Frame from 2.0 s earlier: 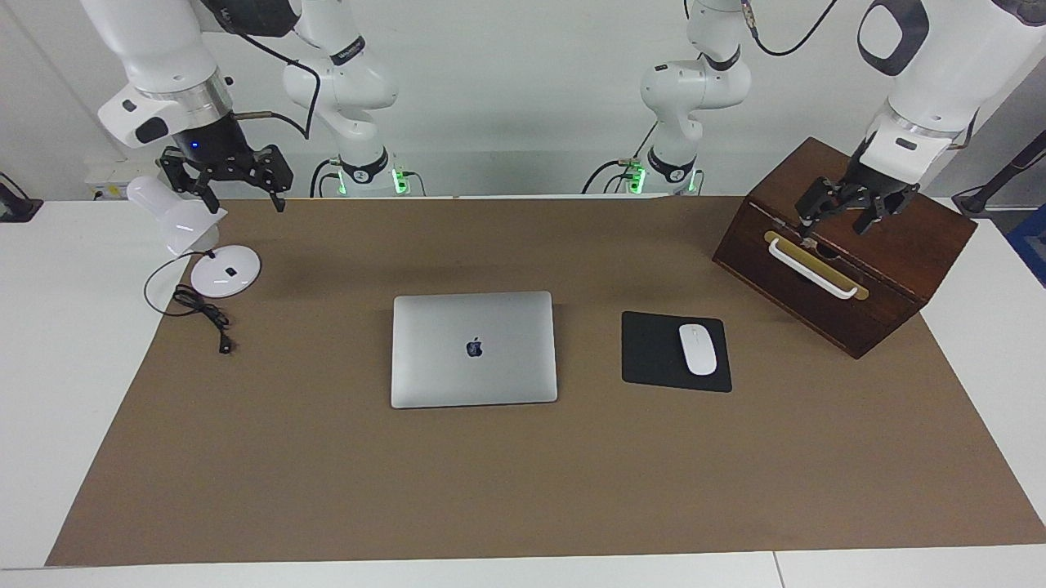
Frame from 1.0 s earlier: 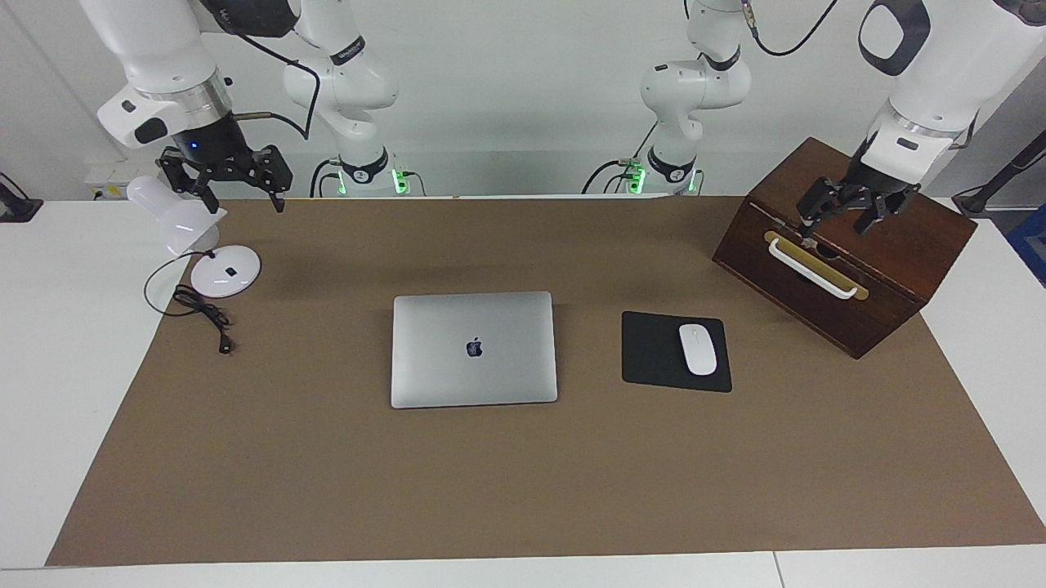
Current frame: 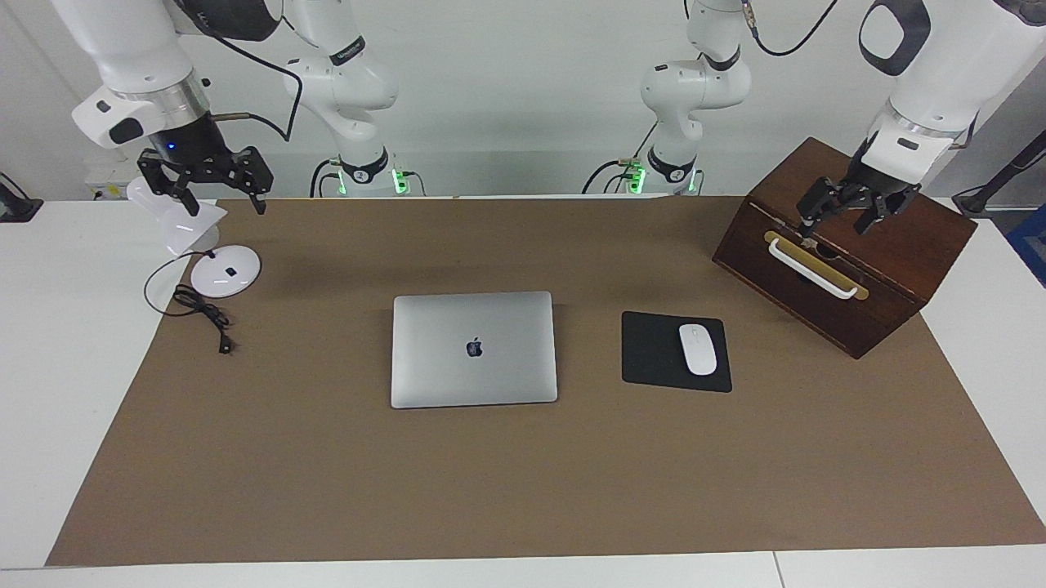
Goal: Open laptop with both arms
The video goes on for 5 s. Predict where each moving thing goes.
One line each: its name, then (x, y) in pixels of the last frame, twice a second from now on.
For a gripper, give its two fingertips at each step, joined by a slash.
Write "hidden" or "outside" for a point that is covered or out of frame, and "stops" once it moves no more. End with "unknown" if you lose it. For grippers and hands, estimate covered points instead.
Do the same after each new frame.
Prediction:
robot's left gripper: (806, 232)/(857, 228) (808, 233)/(859, 229) (809, 235)/(858, 230) (827, 239)/(831, 238) (806, 255)/(806, 255) (758, 267)/(759, 267) (713, 278)/(714, 278) (668, 284)/(669, 284) (629, 292)/(629, 292) (594, 294)/(594, 294) (571, 300)/(571, 300)
robot's right gripper: (198, 210)/(259, 209) (201, 213)/(262, 211) (231, 244)/(286, 244) (289, 247)/(337, 254) (344, 261)/(390, 264) (357, 257)/(403, 252) (370, 232)/(407, 220) (394, 214)/(411, 199) (431, 206)/(435, 194) (429, 226)/(428, 223) (433, 238)/(434, 239)

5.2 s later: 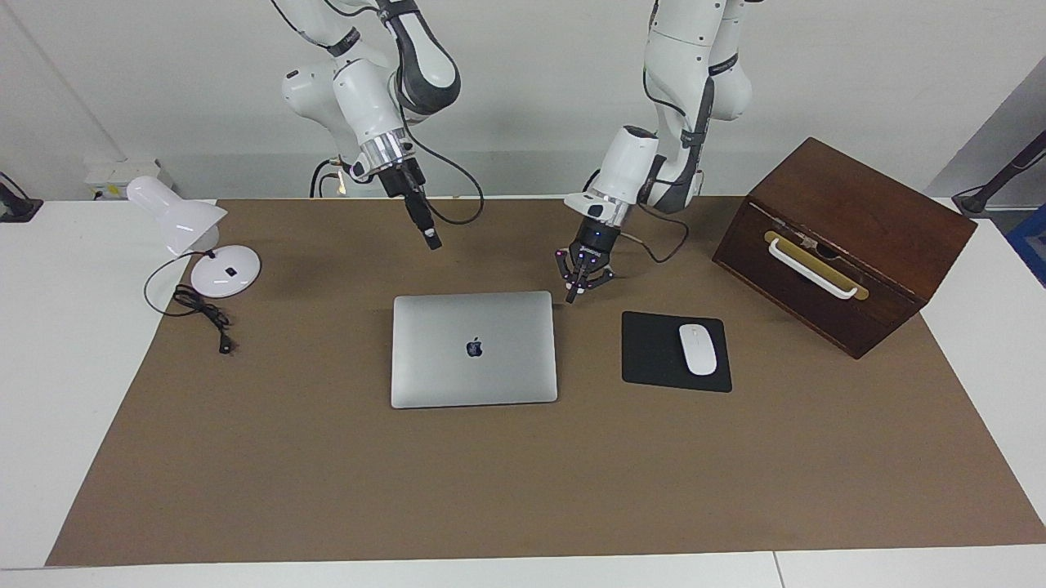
robot's left gripper: (568, 302)/(569, 303) (559, 311)/(559, 312) (550, 317)/(550, 317) stops
robot's right gripper: (433, 243)/(436, 247) (426, 250)/(430, 254) (422, 257)/(427, 262) (431, 267)/(436, 275) (432, 280)/(438, 289) (431, 289)/(437, 299) (432, 294)/(438, 304) (438, 300)/(444, 309) (447, 306)/(452, 315) (456, 314)/(461, 320) (463, 323)/(467, 328)

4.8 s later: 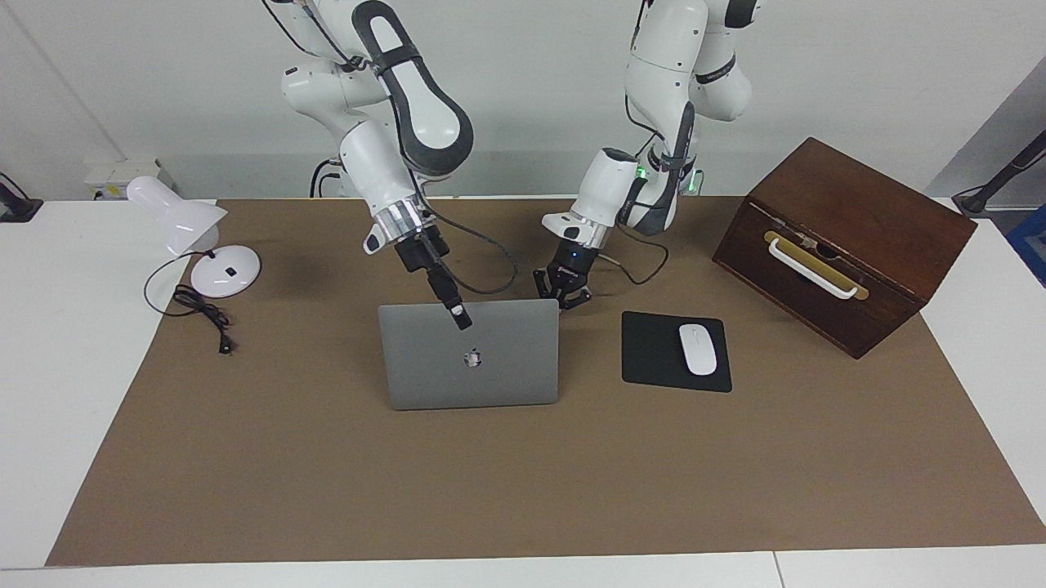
robot's right gripper: (460, 320)/(465, 326) (468, 328)/(471, 332) (451, 343)/(451, 345) (445, 358)/(447, 362) (439, 375)/(441, 380) (456, 373)/(463, 373) (490, 361)/(501, 352) (497, 353)/(519, 333) (448, 359)/(486, 343) (396, 354)/(444, 344) (353, 352)/(410, 345)

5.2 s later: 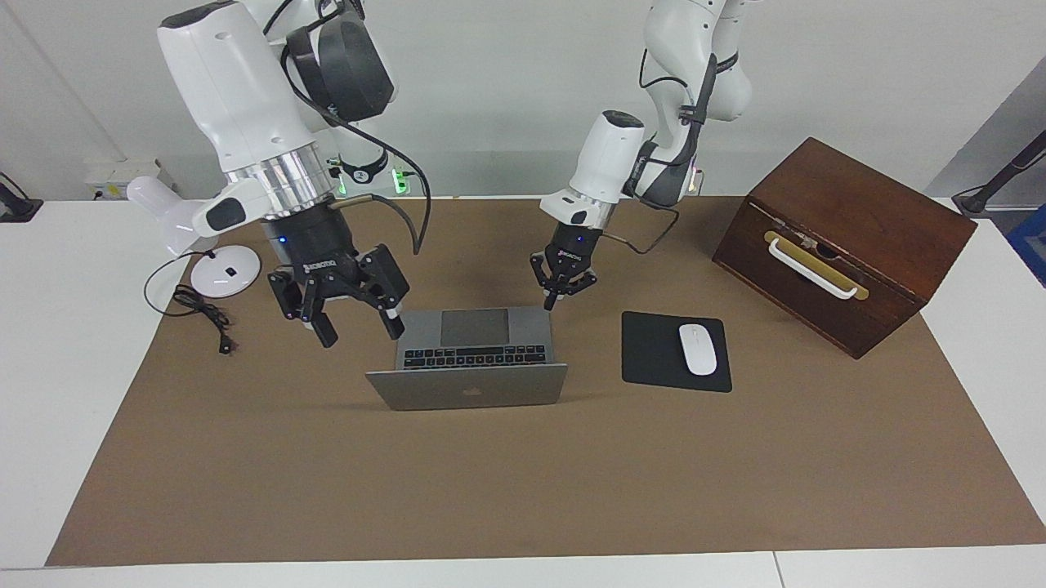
robot's left gripper: (549, 308)/(549, 308) (577, 300)/(577, 300) (615, 282)/(616, 282) (667, 268)/(667, 268) (702, 254)/(725, 257) (740, 242)/(791, 246) (786, 229)/(838, 232) (801, 203)/(851, 206) (805, 199)/(856, 200) (805, 209)/(857, 207) (821, 215)/(875, 212)
robot's right gripper: (325, 340)/(387, 333) (238, 300)/(312, 297) (153, 275)/(230, 273) (188, 245)/(250, 245) (246, 230)/(303, 227) (292, 221)/(350, 212) (267, 192)/(327, 188) (241, 185)/(305, 183) (232, 186)/(296, 185) (224, 183)/(287, 184) (224, 186)/(286, 187)

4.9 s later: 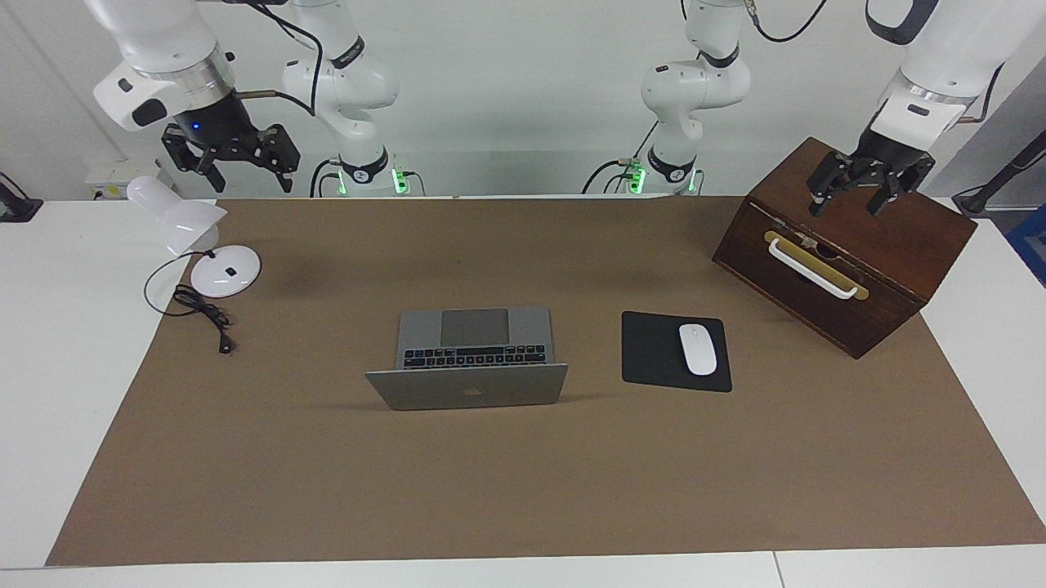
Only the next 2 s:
robot's right gripper: (224, 186)/(286, 187) (223, 187)/(285, 188) (221, 187)/(283, 188) (213, 190)/(274, 192) (204, 198)/(264, 201)

